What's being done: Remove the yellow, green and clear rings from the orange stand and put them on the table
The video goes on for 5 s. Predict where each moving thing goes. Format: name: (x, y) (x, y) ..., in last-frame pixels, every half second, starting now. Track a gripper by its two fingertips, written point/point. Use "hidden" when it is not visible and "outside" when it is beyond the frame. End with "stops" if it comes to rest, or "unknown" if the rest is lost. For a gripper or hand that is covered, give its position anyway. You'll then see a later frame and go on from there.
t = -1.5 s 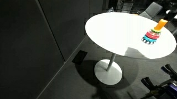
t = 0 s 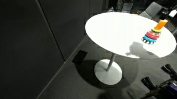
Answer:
yellow ring: (156, 31) (156, 31) (156, 31) (156, 31) (156, 31) (156, 31) (156, 31) (156, 31) (156, 30) (157, 28) (159, 22)
gripper: (175, 19)/(162, 20) (171, 21)/(157, 22) (176, 23)/(161, 25) outside/(162, 28) (175, 29)/(160, 29) (174, 30)/(159, 30) (169, 30)/(155, 29) (165, 30)/(153, 29) (161, 31)/(149, 30) (159, 31)/(150, 30) (163, 24)/(153, 23)

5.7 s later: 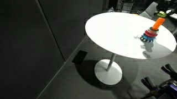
yellow ring: (162, 14) (158, 20) (156, 29) (154, 35) (149, 40) (141, 44) stops
gripper: (164, 18)/(154, 16) (160, 23)/(150, 22) (159, 32)/(150, 30) (157, 38)/(148, 36) (157, 40)/(145, 39) (159, 39)/(146, 38) (159, 35)/(147, 33) (159, 31)/(148, 30) (161, 30)/(149, 29) (161, 31)/(150, 30) (158, 30)/(150, 29)

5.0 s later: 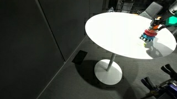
dark green ring: (154, 28) (155, 26) (157, 24) (158, 18) (161, 12) (156, 17) (154, 24) (154, 31) (153, 35) (150, 42) (149, 45)
gripper: (158, 30)/(150, 29) (158, 30)/(150, 29) (160, 26)/(152, 25) (162, 20)/(154, 19) (166, 14)/(157, 12) (161, 19)/(152, 17) (159, 26)/(150, 25) (158, 33)/(149, 32) (159, 36)/(150, 36) (163, 35)/(149, 35) (164, 33)/(151, 33)

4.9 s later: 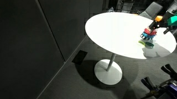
clear ring: (152, 29) (152, 29) (152, 29) (152, 29) (152, 29) (152, 29) (152, 28) (152, 28) (152, 27) (155, 22) (157, 17)
gripper: (164, 34)/(150, 33) (166, 30)/(152, 29) (166, 28)/(152, 27) (164, 29)/(152, 27) (162, 30)/(150, 28) (159, 30)/(147, 28) (158, 31)/(146, 29) (157, 31)/(147, 29) (157, 30)/(147, 28) (158, 25)/(148, 23) (162, 18)/(151, 16)

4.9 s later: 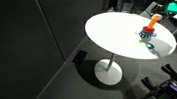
clear ring: (157, 17) (155, 15) (153, 17) (153, 22) (152, 30) (153, 35) (151, 37) (149, 39) (148, 40) stops
gripper: (162, 19)/(151, 17) (162, 16)/(151, 13) (157, 20)/(146, 17) (158, 25)/(147, 23) (158, 32)/(147, 31) (159, 37)/(148, 36) (160, 38)/(147, 37) (159, 39)/(147, 38) (160, 39)/(148, 39) (167, 35)/(154, 36) outside/(164, 27)

